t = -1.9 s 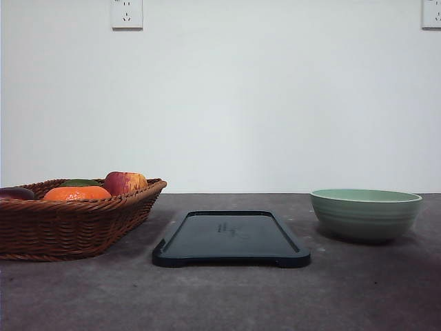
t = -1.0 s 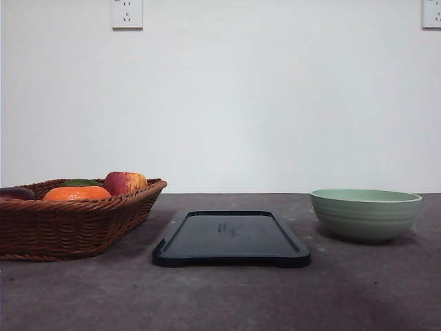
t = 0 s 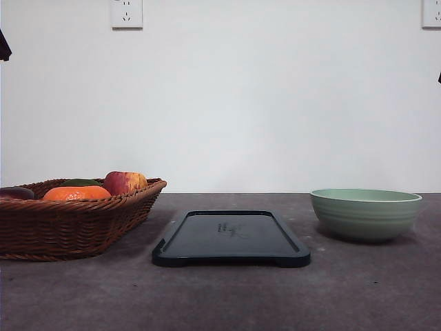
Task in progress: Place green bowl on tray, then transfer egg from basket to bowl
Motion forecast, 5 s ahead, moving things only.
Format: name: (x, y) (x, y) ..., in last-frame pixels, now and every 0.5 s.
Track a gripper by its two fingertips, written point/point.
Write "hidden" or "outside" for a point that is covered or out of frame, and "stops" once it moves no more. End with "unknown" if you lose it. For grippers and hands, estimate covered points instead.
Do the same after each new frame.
green bowl: (366, 215) (366, 215) (366, 215) (352, 204) (317, 175) (281, 146) (238, 162) (228, 202) (227, 210) stops
robot's left gripper: (4, 53)/(12, 49) outside/(21, 45) outside/(21, 45) outside/(21, 45) outside/(21, 45) outside/(21, 45) outside/(21, 45) outside/(21, 45) outside/(21, 45) outside/(20, 46) outside/(21, 49)
robot's right gripper: (434, 84)/outside (428, 86)/outside (406, 131)/(431, 138) (400, 192)/(417, 196) (412, 205)/(412, 205) (325, 136)/(325, 136) (270, 164)/(270, 164) (260, 192)/(262, 192) (251, 154)/(265, 158) (286, 102)/(300, 107) (355, 101)/(371, 106)

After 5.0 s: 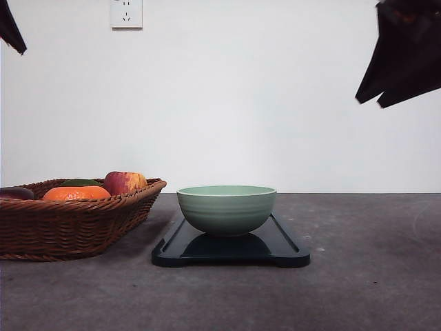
brown egg: hidden hidden hidden hidden hidden hidden hidden (84, 148) (154, 98) (214, 139) hidden
robot's left gripper: outside/(21, 49) (49, 101)/(74, 92) (72, 157)/(98, 154) (72, 196)/(97, 196) (73, 208)/(98, 209) (78, 214)/(91, 214) (78, 214)/(89, 214) (79, 147)/(90, 146) (167, 85)/(176, 81) (225, 150)/(236, 147) (232, 208)/(244, 208)

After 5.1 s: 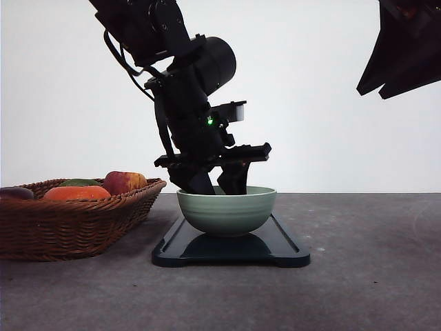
robot's left gripper: (232, 215)/(244, 215) (226, 205)/(250, 205) (215, 120)/(239, 115) (134, 66)/(158, 58) (16, 92)/(47, 82) (26, 89)/(26, 89) (22, 82)/(22, 82) outside outside stops
robot's right gripper: (355, 94)/(371, 97) (355, 93)/(371, 97) (357, 95)/(372, 99) (358, 98)/(374, 102) (359, 99)/(374, 103) (369, 105)/(370, 105) (368, 105)/(370, 105) (368, 105)/(369, 105) (368, 105)/(369, 105) (368, 105)/(370, 105) (431, 102)/(432, 102)

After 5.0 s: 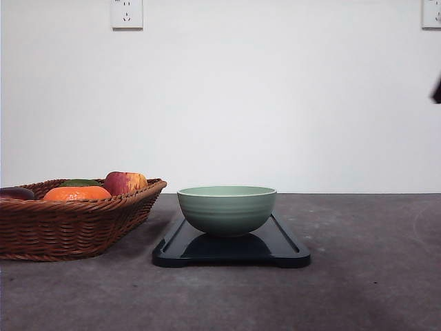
robot's right gripper: (431, 102)/(432, 102) outside outside stops

